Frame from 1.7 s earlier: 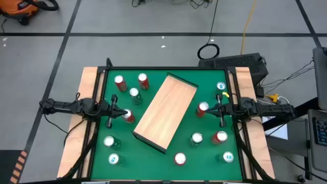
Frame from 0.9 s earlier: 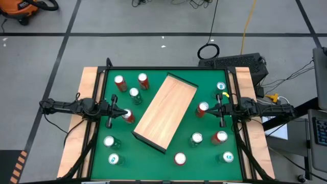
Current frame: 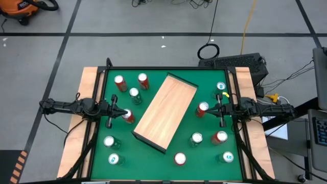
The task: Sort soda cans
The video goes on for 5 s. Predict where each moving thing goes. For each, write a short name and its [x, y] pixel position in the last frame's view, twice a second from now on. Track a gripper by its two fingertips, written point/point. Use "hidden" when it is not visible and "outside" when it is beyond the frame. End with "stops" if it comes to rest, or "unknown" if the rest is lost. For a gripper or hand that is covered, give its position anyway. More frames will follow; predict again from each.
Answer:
robot's right gripper: [204, 112]/[204, 112] [204, 112]/[204, 112] [204, 112]/[204, 112] [204, 112]/[204, 112] [205, 111]/[205, 111] [206, 110]/[206, 110] [206, 107]/[206, 107] [203, 102]/[203, 102] [199, 101]/[199, 101] [201, 96]/[201, 96] [202, 94]/[202, 94]

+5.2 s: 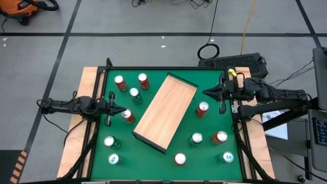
robot's left gripper: [126, 110]/[126, 110] [120, 103]/[120, 103] [128, 97]/[128, 97] [147, 97]/[147, 97] [161, 97]/[161, 97] [163, 98]/[163, 98] [162, 94]/[162, 94] [160, 93]/[160, 93] [161, 93]/[161, 93] [161, 92]/[161, 92] [158, 93]/[158, 93]
robot's right gripper: [202, 92]/[202, 92] [200, 91]/[200, 91] [200, 92]/[200, 92] [203, 98]/[203, 98] [214, 98]/[214, 98] [213, 95]/[213, 95] [205, 90]/[205, 90] [209, 87]/[209, 87] [217, 86]/[217, 86] [217, 85]/[219, 85] [216, 83]/[223, 83]

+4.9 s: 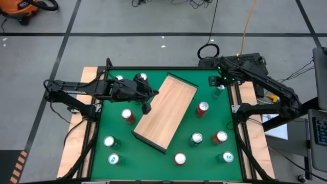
blue Pepsi can: [219, 90] [219, 90] [219, 90] [219, 90] [219, 90] [219, 90] [218, 90] [216, 90] [212, 89] [202, 85] [202, 80]
robot's left gripper: [159, 92]/[159, 92] [157, 93]/[157, 93] [156, 93]/[156, 93] [156, 93]/[156, 93] [156, 93]/[156, 93] [156, 93]/[156, 93] [156, 93]/[156, 93] [156, 94]/[156, 94] [156, 94]/[156, 94] [156, 94]/[156, 94] [150, 86]/[150, 86]
robot's right gripper: [216, 84]/[222, 84] [215, 84]/[226, 83] [215, 85]/[227, 83] [214, 87]/[225, 85] [213, 88]/[224, 85] [215, 89]/[225, 86] [216, 88]/[223, 86] [215, 89]/[222, 87] [213, 87]/[220, 87] [206, 84]/[212, 84] [207, 81]/[212, 81]

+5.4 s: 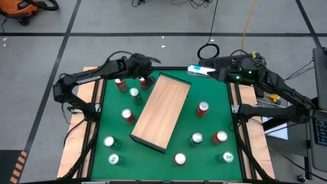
blue Pepsi can: [201, 71] [202, 71] [203, 70] [203, 70] [202, 70] [196, 67] [187, 63] [182, 67] [179, 68] [178, 70] [178, 72]
robot's left gripper: [153, 72]/[153, 72] [163, 79]/[163, 79] [157, 80]/[157, 80] [159, 81]/[159, 81] [165, 82]/[165, 82] [163, 71]/[163, 71] [157, 63]/[159, 66] [161, 68]/[161, 72] [164, 65]/[165, 72] [160, 63]/[162, 68] [159, 67]/[160, 75]
robot's right gripper: [207, 72]/[211, 73] [210, 71]/[213, 72] [209, 71]/[212, 72] [209, 71]/[212, 72] [209, 71]/[212, 72] [204, 68]/[206, 68] [193, 67]/[194, 63] [187, 74]/[187, 67] stops

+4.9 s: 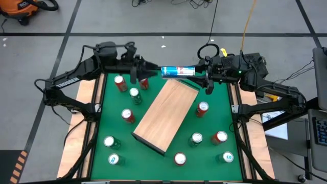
blue Pepsi can: [178, 73] [180, 68] [179, 72] [179, 73] [178, 74] [179, 74] [178, 67] [176, 58] [175, 59] stops
robot's left gripper: [157, 66]/[158, 72] [166, 66]/[168, 76] [161, 67]/[163, 76] [162, 70]/[163, 79] [171, 72]/[172, 81] [173, 74]/[173, 81] [173, 70]/[174, 77] [168, 55]/[172, 63] [165, 56]/[171, 65] [168, 60]/[173, 69] [170, 66]/[177, 78]
robot's right gripper: [187, 76]/[187, 68] [187, 74]/[187, 67] [187, 76]/[187, 68] [187, 76]/[187, 69] [187, 76]/[187, 69] [187, 76]/[187, 69] [188, 74]/[187, 69] [186, 59]/[185, 60] [181, 54]/[180, 55] [182, 53]/[182, 53] [182, 52]/[182, 52]

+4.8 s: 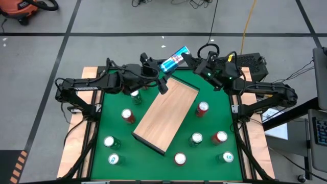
blue Pepsi can: [175, 60] [177, 62] [181, 68] [182, 74] [180, 75] [177, 69] [174, 62] [169, 54] [169, 54] [173, 59] [173, 58]
robot's left gripper: [168, 62]/[175, 73] [169, 68]/[176, 81] [166, 72]/[168, 81] [175, 81]/[175, 91] [181, 83]/[181, 91] [179, 82]/[180, 88] [172, 66]/[176, 73] [166, 56]/[172, 63] [166, 57]/[173, 64] [168, 60]/[174, 66] [168, 61]/[175, 68]
robot's right gripper: [182, 53]/[182, 53] [183, 53]/[183, 52] [187, 58]/[185, 55] [186, 69]/[183, 62] [183, 71]/[180, 64] [181, 71]/[178, 64] [182, 60]/[183, 56] [174, 55]/[181, 50] [169, 54]/[178, 48] stops

